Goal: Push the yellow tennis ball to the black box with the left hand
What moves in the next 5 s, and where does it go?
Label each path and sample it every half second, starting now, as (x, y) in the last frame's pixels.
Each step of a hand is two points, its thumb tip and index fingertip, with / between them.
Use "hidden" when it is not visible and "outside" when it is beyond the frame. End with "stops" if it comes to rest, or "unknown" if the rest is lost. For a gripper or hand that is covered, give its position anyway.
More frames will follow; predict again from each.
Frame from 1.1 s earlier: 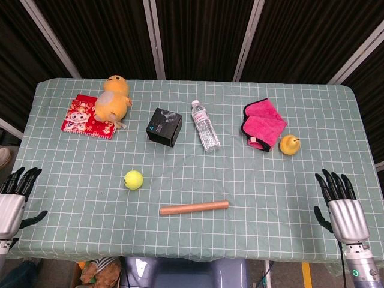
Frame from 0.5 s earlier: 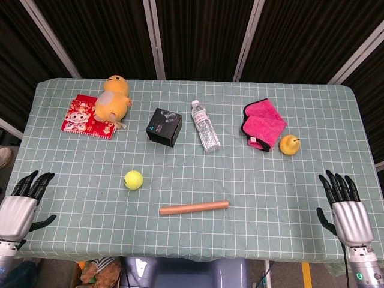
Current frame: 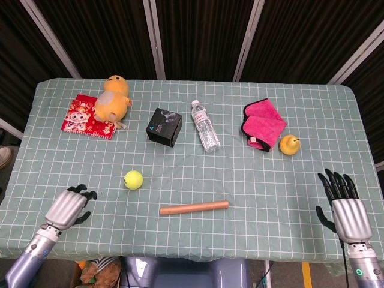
yellow tennis ball: (133, 180) (133, 180) (133, 180) (138, 176) (146, 170) (153, 166) (160, 158) (157, 151) (157, 149) (157, 144) (158, 141)
left robot hand: (90, 212)/(95, 197) (113, 213)/(118, 201) (122, 207)/(126, 196) (130, 202)/(134, 192) (141, 198)/(145, 187) (146, 191)/(151, 178) (152, 187)/(158, 171) (154, 183)/(160, 165) (152, 179)/(158, 161) (152, 172)/(158, 154) (154, 168)/(160, 147)
right robot hand: (317, 207)/(319, 174) (318, 203)/(320, 170) (320, 202)/(322, 169) (322, 202)/(325, 169) (324, 202)/(328, 168) (326, 202)/(330, 168) (329, 204)/(333, 170) (332, 207)/(337, 172) (335, 208)/(341, 173) stops

